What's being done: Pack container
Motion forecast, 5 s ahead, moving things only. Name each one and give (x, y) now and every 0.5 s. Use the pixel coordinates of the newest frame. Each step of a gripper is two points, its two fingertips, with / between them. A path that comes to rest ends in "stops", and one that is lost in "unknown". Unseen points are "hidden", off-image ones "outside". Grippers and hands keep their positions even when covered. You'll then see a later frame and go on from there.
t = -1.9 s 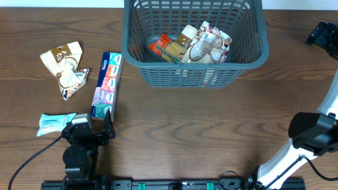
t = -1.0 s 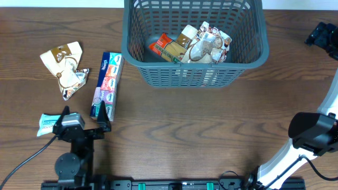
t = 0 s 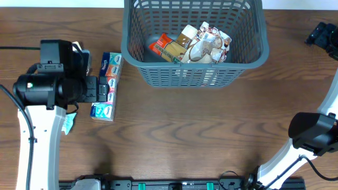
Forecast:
multicolor tissue multipack: (107, 86) (107, 86) (107, 86) (107, 86) (107, 86) (107, 86) (107, 86) (91, 76) (76, 66) (81, 53) (117, 36)
robot's left gripper: (75, 90)/(106, 91) (80, 94)/(108, 91) (84, 84)/(111, 82) (89, 89)/(114, 87) (92, 90)/(116, 89) (93, 92)/(116, 91) (97, 101)/(117, 100) (105, 98)/(108, 98) (96, 92)/(100, 91) (69, 70)/(74, 69) (71, 20)/(78, 20)

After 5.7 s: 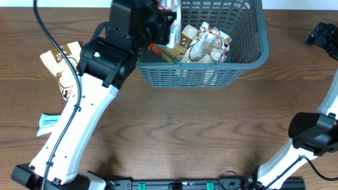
multicolor tissue multipack: (168, 12) (173, 18) (178, 25) (180, 32) (182, 38) (183, 42) stops
robot's left gripper: (163, 14)/(169, 15) (172, 28)/(177, 29) (172, 41)/(177, 42) (168, 47)/(178, 49) (164, 44)/(179, 48) (129, 19)/(150, 20) (55, 31)/(86, 25) (21, 61)/(48, 45) (39, 68)/(62, 50) (45, 76)/(66, 58) (57, 85)/(79, 72)

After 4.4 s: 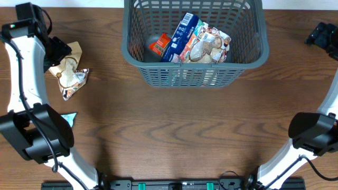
beige and brown pouch: (66, 69) (66, 69) (66, 69) (66, 69) (66, 69) (67, 70) (68, 70) (67, 71) (64, 49) (98, 19) (138, 17)
robot's left gripper: (43, 76)/(63, 57) (55, 83)/(77, 69) (60, 85)/(82, 74) (58, 79)/(80, 67) (53, 80)/(74, 67) (54, 81)/(75, 68) (59, 87)/(79, 75) (69, 81)/(70, 80) (65, 69)/(66, 68) (87, 13)/(89, 13) (150, 12)/(151, 12)

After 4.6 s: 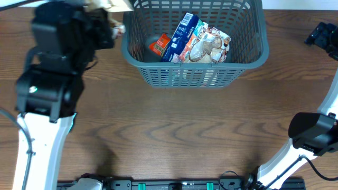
beige and brown pouch: (107, 13) (146, 18) (185, 22) (176, 29) (167, 36) (158, 43) (157, 44) (155, 45) stops
gray plastic basket: (194, 39) (194, 39) (194, 39) (194, 39) (194, 39) (194, 39) (192, 40) (189, 40) stops
robot's left gripper: (102, 13)/(104, 13) (160, 15)/(161, 15) (179, 34)/(180, 34) (174, 38)/(175, 39) (162, 34)/(163, 34) (152, 34)/(160, 34) (145, 28)/(158, 27) outside (9, 44)/(47, 24) outside (29, 135)/(30, 108)

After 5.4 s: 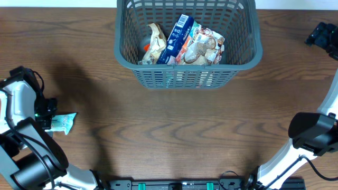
teal wipes packet: (56, 124) (56, 124) (56, 124) (54, 125) hidden hidden hidden hidden hidden hidden (167, 33)
robot's left gripper: (48, 140)/(53, 116) (53, 139)/(59, 116) (59, 136)/(62, 120) (60, 129)/(61, 127) (48, 87)/(49, 86) outside outside (168, 4)/(170, 4) (167, 27)/(168, 27) (165, 31)/(166, 31) (160, 32)/(170, 30)

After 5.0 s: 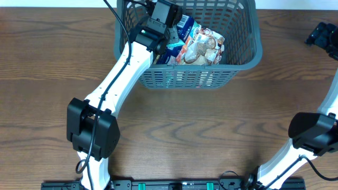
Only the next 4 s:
robot's left gripper: (160, 32)/(170, 30) (146, 26)/(166, 23) outside (36, 54)/(71, 45) (9, 130)/(43, 114) outside/(20, 163) outside (9, 182)/(39, 171) (34, 121)/(70, 110)

